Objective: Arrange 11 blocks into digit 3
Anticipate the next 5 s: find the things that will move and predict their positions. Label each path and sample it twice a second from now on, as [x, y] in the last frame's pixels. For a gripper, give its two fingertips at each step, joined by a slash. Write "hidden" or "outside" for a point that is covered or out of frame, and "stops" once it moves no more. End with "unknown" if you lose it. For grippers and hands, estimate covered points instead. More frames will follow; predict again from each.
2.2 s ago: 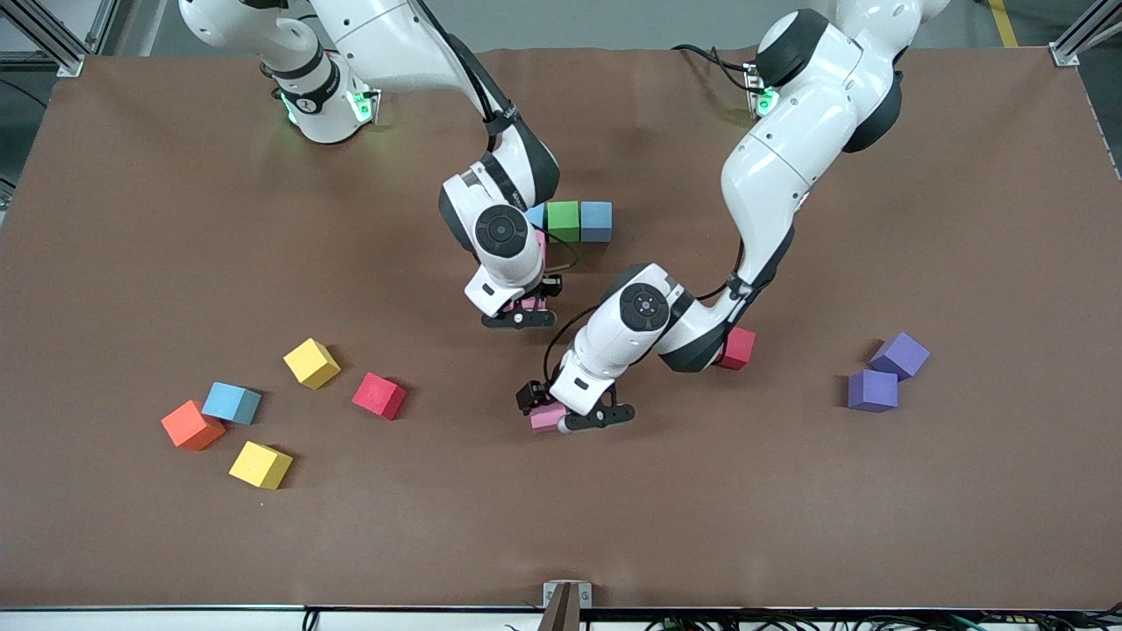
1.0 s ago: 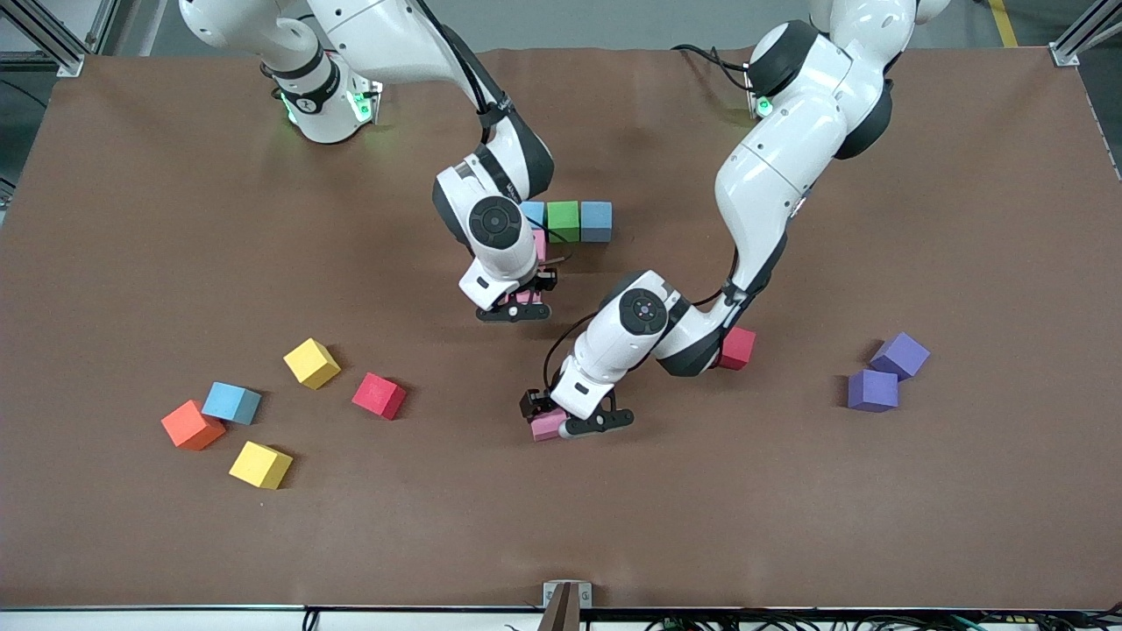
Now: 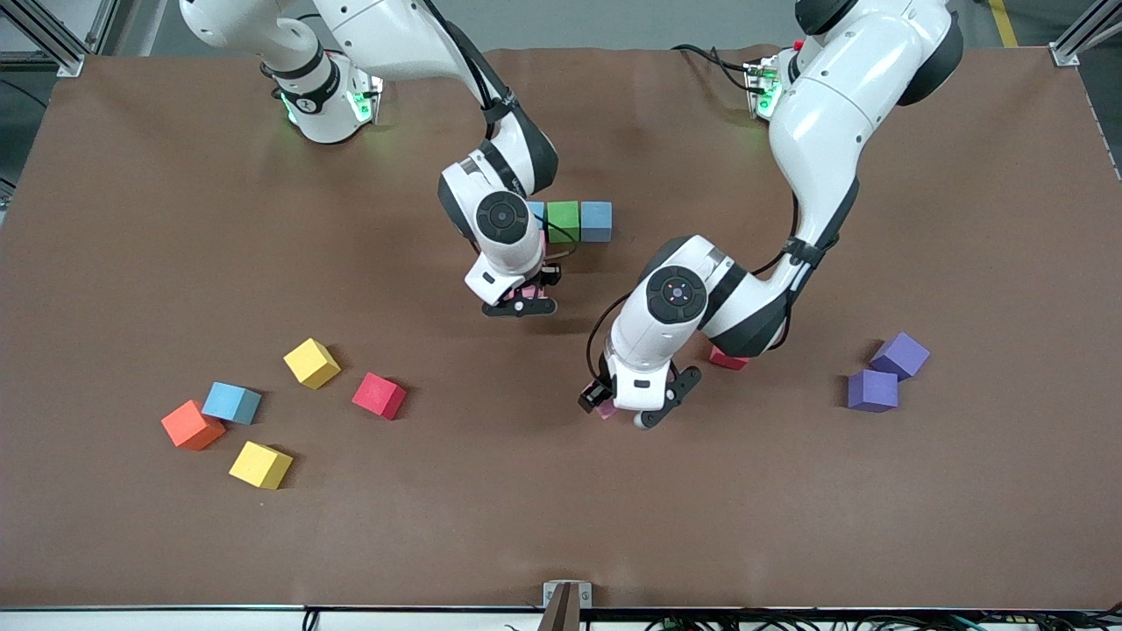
pink block: [612, 400] [619, 394] [622, 391] [622, 391] [622, 391] [622, 391] [622, 391] [622, 386] [620, 370] [605, 334] [588, 306]
robot's left gripper: [591, 404]/[613, 383] [610, 398]/[627, 374] [612, 400]/[629, 377] [611, 399]/[629, 375] [611, 399]/[629, 375] [611, 399]/[629, 375] [612, 399]/[629, 376] [613, 396]/[629, 371] [618, 382]/[628, 355] [596, 350]/[597, 321] [588, 322]/[584, 295]
robot's right gripper: [514, 286]/[540, 285] [515, 286]/[540, 284] [514, 285]/[540, 283] [513, 284]/[539, 283] [514, 285]/[539, 283] [514, 286]/[540, 284] [507, 283]/[549, 282] [506, 275]/[550, 276] [464, 288]/[516, 295] [360, 338]/[409, 361] [339, 377]/[385, 400]

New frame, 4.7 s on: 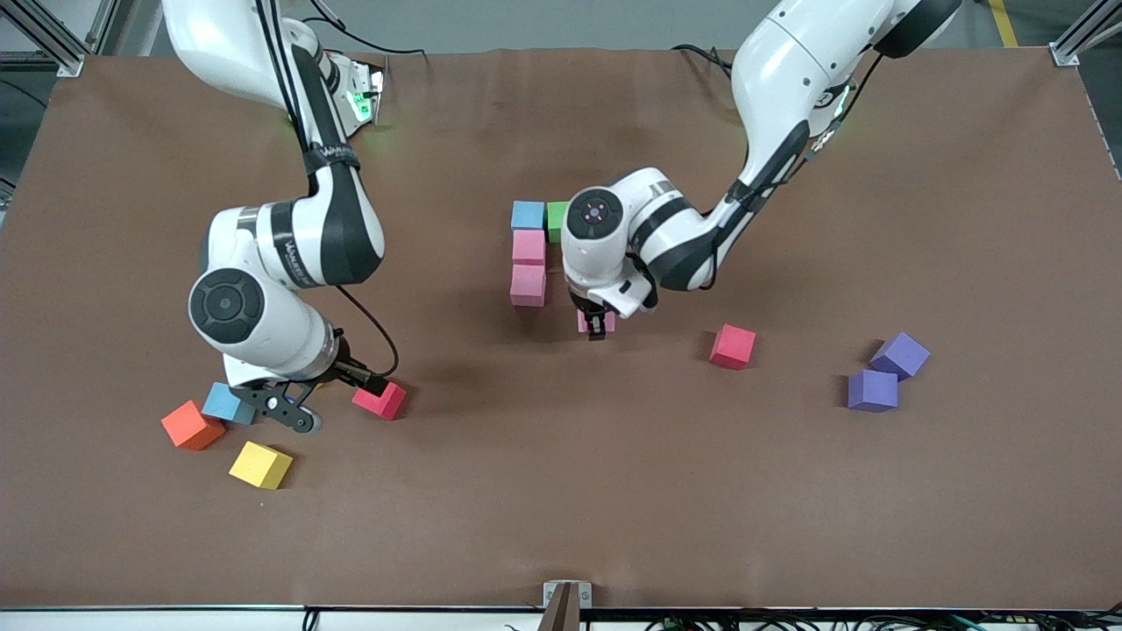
pink block: [596, 315] [583, 301] [570, 288] [568, 289] [564, 287] stops
robot's left gripper: [593, 332]/[590, 304] [580, 317]/[578, 291] [566, 302]/[567, 277] [563, 303]/[564, 279] [558, 301]/[559, 277] stops
robot's right gripper: [331, 359]/[378, 384] [343, 381]/[388, 404] [334, 388]/[379, 406] [353, 386]/[398, 402] [352, 386]/[397, 401] [359, 384]/[404, 398] [360, 383]/[405, 397] [357, 385]/[401, 397] [358, 385]/[400, 396] [363, 386]/[399, 396] [367, 388]/[395, 396]

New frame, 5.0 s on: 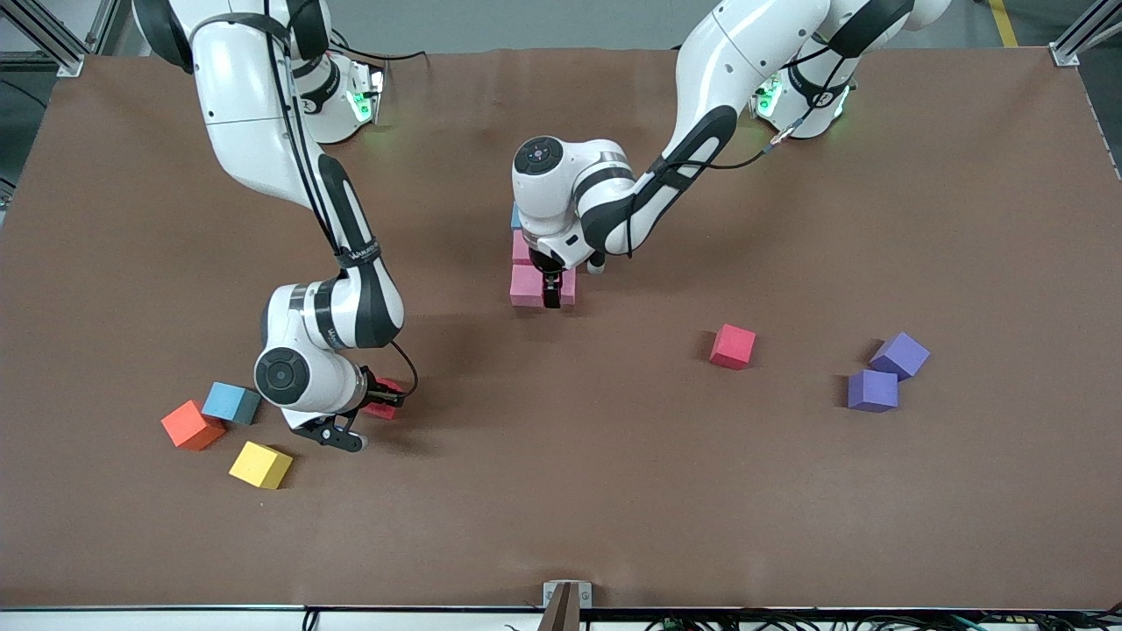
red block: [379, 396] [379, 396] [386, 392] [432, 379] [482, 362] [507, 349] [524, 338] [524, 338] [526, 334] [528, 324] [526, 324]
robot's left gripper: [555, 305]/[556, 270] [557, 306]/[558, 268] [551, 287]/[552, 247] [606, 326]/[606, 280] [693, 377]/[709, 328] [760, 383]/[788, 341] [743, 375]/[764, 333] [738, 365]/[752, 323] [744, 365]/[756, 324] [740, 362]/[751, 326] [737, 359]/[745, 330]
robot's right gripper: [367, 388]/[395, 396] [367, 389]/[395, 396] [371, 384]/[399, 391] [415, 368]/[445, 371] [471, 350]/[502, 349] [497, 339]/[527, 336] [508, 331]/[537, 327] [507, 331]/[537, 327] [509, 328]/[538, 324] [515, 319]/[544, 315] [513, 318]/[541, 314]

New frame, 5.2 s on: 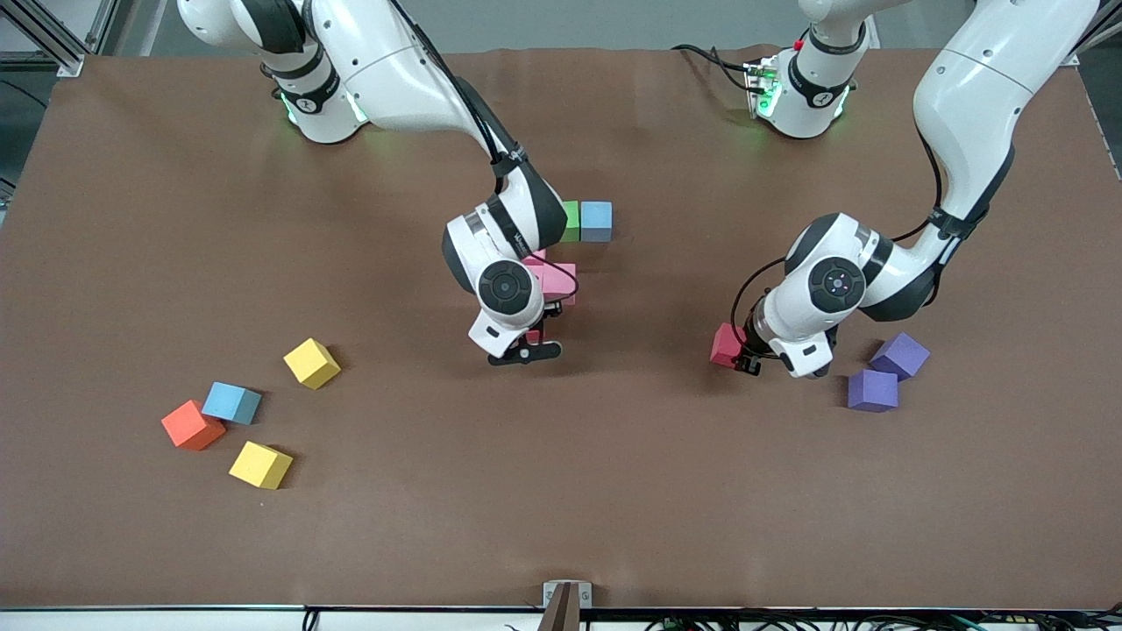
red block: [731, 347] [681, 328] [628, 296] [608, 282] [600, 285] [594, 286] stops
robot's left gripper: [737, 361]/[744, 335] [690, 342]/[692, 315] [634, 307]/[633, 280] [617, 293]/[616, 267] [612, 294]/[610, 268] [600, 296]/[598, 270] [597, 294]/[595, 269] [597, 297]/[595, 264] [598, 302]/[596, 260] [612, 287]/[609, 242] [671, 325]/[677, 275]
robot's right gripper: [513, 318]/[541, 314] [512, 318]/[541, 313] [513, 317]/[541, 313] [513, 316]/[541, 313] [513, 316]/[541, 313] [504, 312]/[546, 310] [505, 310]/[550, 312] [503, 308]/[549, 311] [461, 330]/[510, 339] [301, 374]/[348, 395] [272, 375]/[319, 393]

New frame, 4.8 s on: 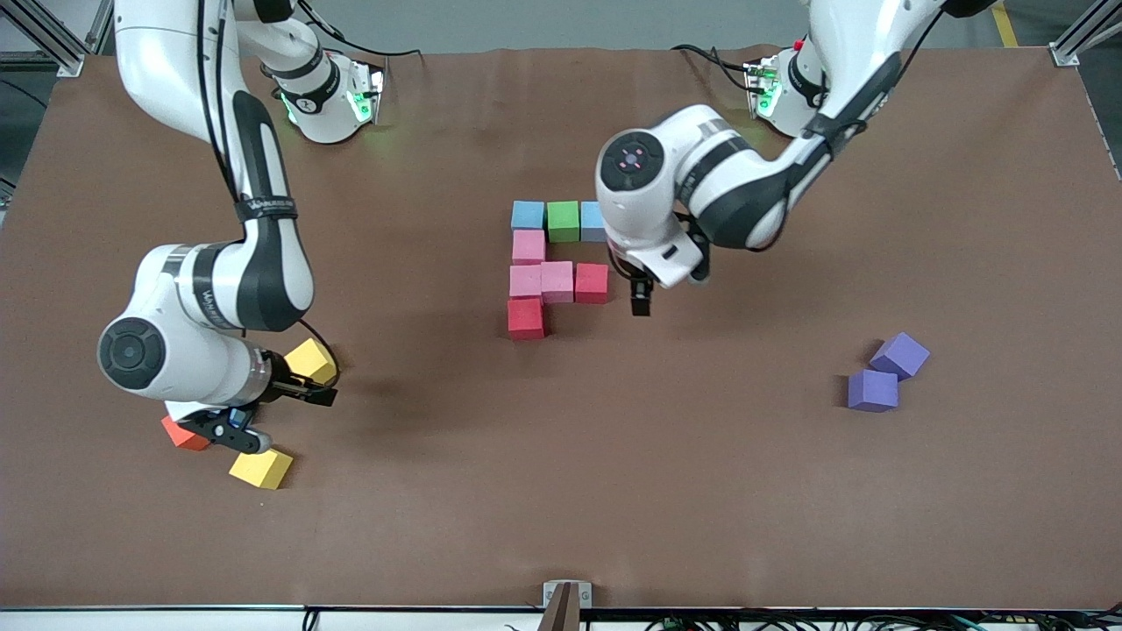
yellow block: [312, 363] [312, 363] [312, 363] [312, 363] [312, 363] [312, 363] [312, 363] [313, 364] [314, 366] [312, 376] [312, 395]
robot's left gripper: [644, 307]/[646, 258] [732, 359]/[748, 309] [809, 393]/[831, 346] [852, 403]/[895, 377] [865, 403]/[917, 402] [865, 402]/[915, 409] [857, 400]/[900, 406] [857, 399]/[888, 403] [851, 410]/[883, 413] [841, 417]/[874, 415] [837, 407]/[870, 404]
robot's right gripper: [281, 376]/[329, 394] [263, 371]/[308, 391] [273, 372]/[319, 379] [264, 365]/[310, 365] [283, 368]/[325, 348] [278, 385]/[318, 357] [280, 380]/[318, 351] [283, 379]/[321, 350] [293, 379]/[330, 351] [301, 376]/[324, 358] [292, 404]/[317, 387]

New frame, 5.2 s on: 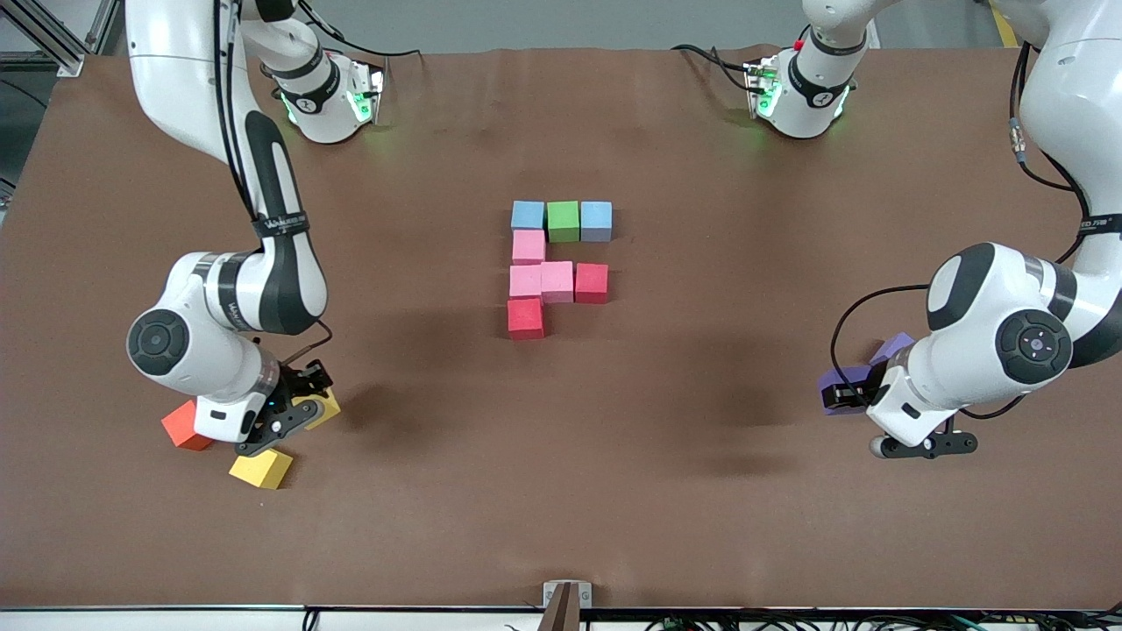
yellow block: [314, 405] [401, 398] [476, 374] [512, 366] [524, 363] [524, 359] stops
purple block: [847, 391] [840, 388] [838, 387] [834, 386] [827, 382] [818, 378] [816, 376] [812, 370] [803, 361] [793, 357] [780, 353]
robot's left gripper: [832, 404]/[865, 401] [826, 400]/[859, 397] [825, 400]/[858, 396] [820, 399]/[853, 395] [812, 394]/[846, 391] [803, 390]/[837, 389] [803, 388]/[837, 386] [793, 381]/[826, 379] [790, 377]/[822, 368] [782, 372]/[813, 362] [768, 369]/[799, 357]
robot's right gripper: [298, 411]/[324, 394] [387, 403]/[415, 396] [460, 376]/[488, 377] [506, 363]/[533, 365] [511, 362]/[538, 365] [510, 359]/[537, 360] stops

